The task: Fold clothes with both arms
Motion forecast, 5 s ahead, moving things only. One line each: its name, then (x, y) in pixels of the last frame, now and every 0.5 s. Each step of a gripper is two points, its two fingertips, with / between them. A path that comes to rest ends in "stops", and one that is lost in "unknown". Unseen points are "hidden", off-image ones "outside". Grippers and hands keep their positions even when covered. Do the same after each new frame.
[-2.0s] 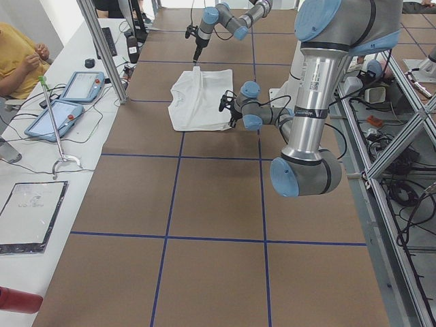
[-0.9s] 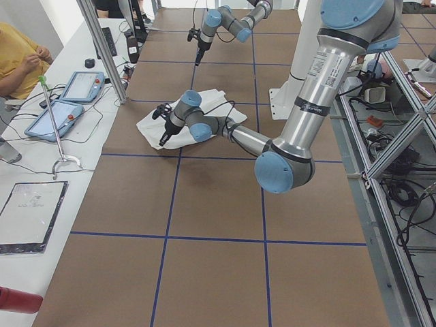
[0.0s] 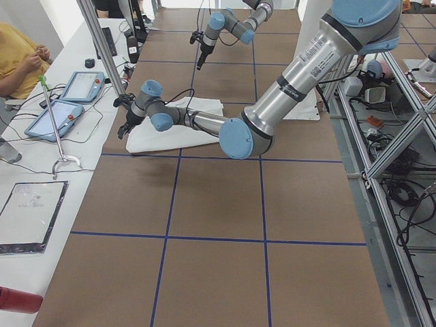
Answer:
white shirt: (177, 126) (177, 126) (177, 126) (177, 126) (177, 126) (177, 126) (177, 126) (179, 125) (195, 115) (200, 112) (205, 109)
robot's left gripper: (122, 138)/(127, 133) (124, 139)/(136, 130) (127, 137)/(139, 128) (129, 138)/(141, 129) stops
robot's right gripper: (199, 70)/(203, 61) (205, 84)/(213, 78) (206, 97)/(215, 91) (211, 102)/(219, 97) (213, 103)/(220, 98) (214, 103)/(220, 99) (216, 102)/(218, 101) (217, 98)/(218, 97) (230, 84)/(231, 83) (243, 80)/(244, 80) (239, 77)/(243, 73)

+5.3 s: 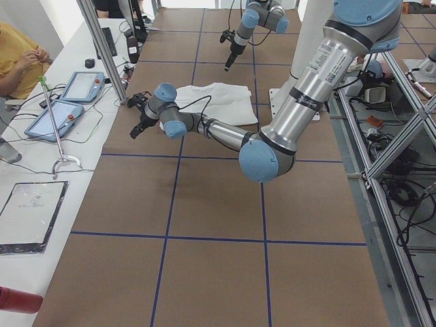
robot's right gripper: (226, 72)/(232, 64) (211, 85)/(217, 76) (205, 102)/(209, 95) (208, 104)/(210, 99) (209, 100)/(209, 100) (209, 90)/(209, 90) (208, 85)/(208, 85) (209, 85)/(211, 79) (226, 88)/(229, 80) (234, 91)/(236, 82) (237, 89)/(239, 79)

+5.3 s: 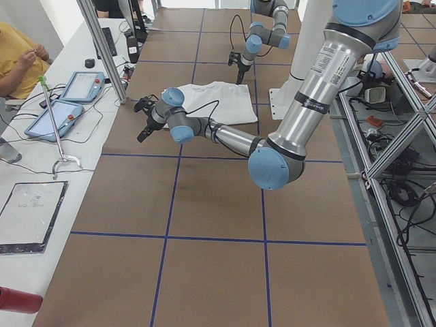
robot's left gripper: (140, 141)/(152, 130) (151, 137)/(161, 125) (193, 128)/(200, 114) (225, 126)/(227, 111) (241, 125)/(241, 111) (248, 123)/(247, 113) (252, 123)/(251, 118) (255, 122)/(254, 117) (255, 120)/(255, 118) (255, 116)/(255, 116) (255, 115)/(255, 115)
robot's right gripper: (237, 85)/(240, 74) (238, 78)/(240, 69) (238, 74)/(239, 67) (236, 72)/(238, 65) (236, 72)/(237, 66) (236, 72)/(237, 66) (236, 72)/(237, 66) (236, 72)/(237, 66) (236, 72)/(237, 66) (235, 73)/(239, 68) (239, 80)/(246, 77)

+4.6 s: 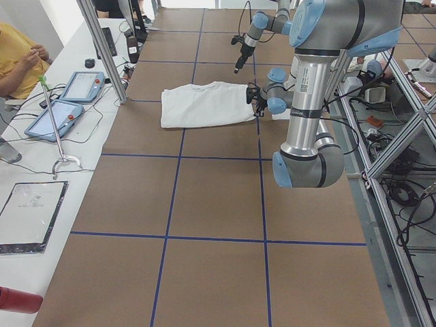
white shirt: (208, 105) (208, 105) (208, 105) (208, 105) (208, 105) (208, 105) (208, 105) (208, 105) (208, 105) (210, 103) (215, 100)
robot's left gripper: (255, 116)/(255, 116) (255, 115)/(255, 115) (255, 115)/(255, 114) (255, 114)/(255, 114) (255, 113)/(255, 113) (255, 113)/(255, 113) (255, 113)/(255, 112) (255, 113)/(255, 112) (255, 112)/(255, 112) (256, 106)/(256, 106) (260, 91)/(260, 91)
robot's right gripper: (236, 74)/(240, 69) (241, 82)/(247, 79) (244, 85)/(250, 82) (242, 86)/(249, 82) (242, 87)/(249, 83) (242, 87)/(249, 84) (242, 88)/(248, 85) (242, 88)/(248, 85) (244, 87)/(245, 87) (243, 82)/(243, 82) (250, 59)/(250, 59)

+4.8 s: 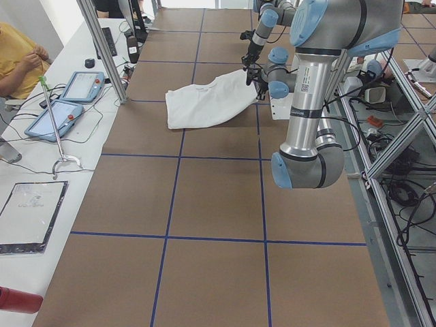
white shirt: (212, 102) (219, 98) (221, 98) (217, 100) (212, 101) (208, 102) stops
robot's left gripper: (258, 98)/(258, 98) (258, 81)/(258, 81) (246, 84)/(246, 84) (217, 94)/(217, 94) (195, 100)/(195, 100) (186, 110)/(186, 110) (184, 116)/(184, 116) (178, 116)/(183, 108) (172, 119)/(181, 108) stops
robot's right gripper: (245, 70)/(245, 70) (252, 51)/(252, 51) (240, 57)/(241, 57) (218, 65)/(218, 65) (200, 72)/(200, 72) (192, 81)/(193, 81) (192, 82)/(193, 82) (190, 84)/(196, 81) (194, 90)/(202, 84) (191, 88)/(201, 84) (188, 87)/(198, 83)

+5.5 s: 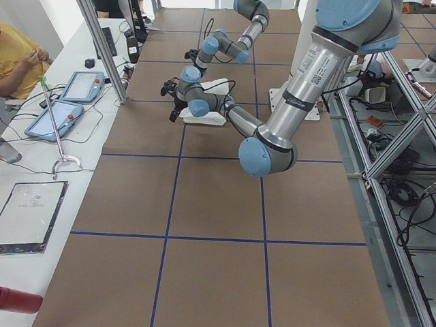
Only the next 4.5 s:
robot's left gripper: (173, 121)/(181, 110) (173, 121)/(181, 109) (174, 120)/(182, 108) (184, 115)/(190, 103) (197, 106)/(202, 95) (197, 113)/(201, 104) (185, 122)/(189, 113) (173, 128)/(179, 119) (173, 125)/(182, 115) (169, 145)/(183, 134)
robot's right gripper: (190, 86)/(194, 85) (189, 82)/(189, 82) (184, 83)/(189, 80) (182, 71)/(190, 65) (186, 59)/(192, 52) (187, 59)/(193, 52) (187, 59)/(193, 52) (188, 61)/(194, 54) (187, 52)/(192, 44) (193, 24)/(194, 17)

